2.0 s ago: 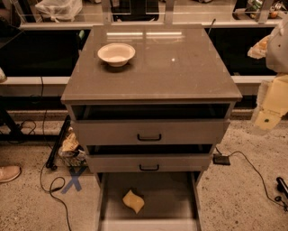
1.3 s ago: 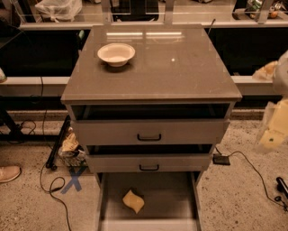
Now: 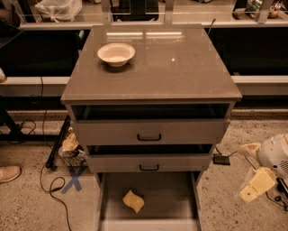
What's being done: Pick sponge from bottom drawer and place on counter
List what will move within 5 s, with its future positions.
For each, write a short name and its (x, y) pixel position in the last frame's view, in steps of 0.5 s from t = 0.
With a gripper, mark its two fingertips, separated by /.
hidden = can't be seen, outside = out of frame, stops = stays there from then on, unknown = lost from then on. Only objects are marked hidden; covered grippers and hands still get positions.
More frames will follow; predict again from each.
robot gripper: (238, 151)/(239, 199) (229, 158)/(229, 206) (206, 171)/(206, 217) (191, 181)/(189, 225) (190, 183)/(187, 226) (185, 183)/(183, 225) (180, 185)/(178, 225) (175, 186)/(171, 226) (170, 188)/(164, 227) (165, 187)/(157, 225) (160, 185)/(150, 223)

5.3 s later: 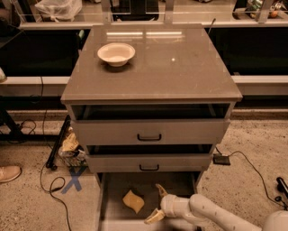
yellow sponge: (134, 201) (134, 201) (134, 201) (134, 201) (134, 201) (133, 201) (136, 201) (140, 202) (145, 203) (148, 205) (151, 206)
robot gripper: (156, 185)/(145, 222) (152, 185)/(139, 221) (148, 185)/(133, 220) (145, 185)/(129, 219) (143, 187)/(127, 219) (138, 192)/(128, 213) (139, 194)/(133, 211) (143, 195)/(138, 210) (147, 196)/(144, 210) (149, 197)/(148, 212) (152, 198)/(152, 213)

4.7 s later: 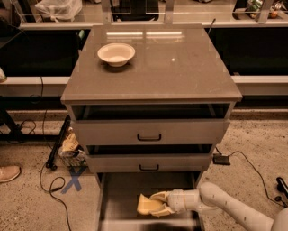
yellow sponge: (149, 205) (153, 207) (162, 209) (173, 214) (181, 214) (192, 202) (211, 187) (231, 169) (241, 155) (240, 113) (235, 70)
robot gripper: (150, 197)/(150, 212) (153, 198)/(154, 214) (162, 200)/(163, 217) (174, 204)/(176, 224) (182, 204)/(184, 226) (196, 194)/(195, 214) (217, 180)/(212, 201) (238, 162)/(231, 183) (249, 147)/(239, 168) (250, 105)/(239, 128) (244, 61)/(234, 86)

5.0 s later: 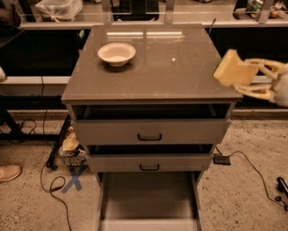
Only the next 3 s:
yellow sponge: (235, 70) (220, 40) (205, 31) (187, 41) (172, 53) (164, 60) (161, 62)
robot gripper: (244, 61)/(234, 86) (227, 30)/(217, 54) (208, 19)/(202, 43) (188, 30)/(186, 52) (171, 43)/(173, 63) (162, 50)/(165, 69) (158, 51)/(162, 74)

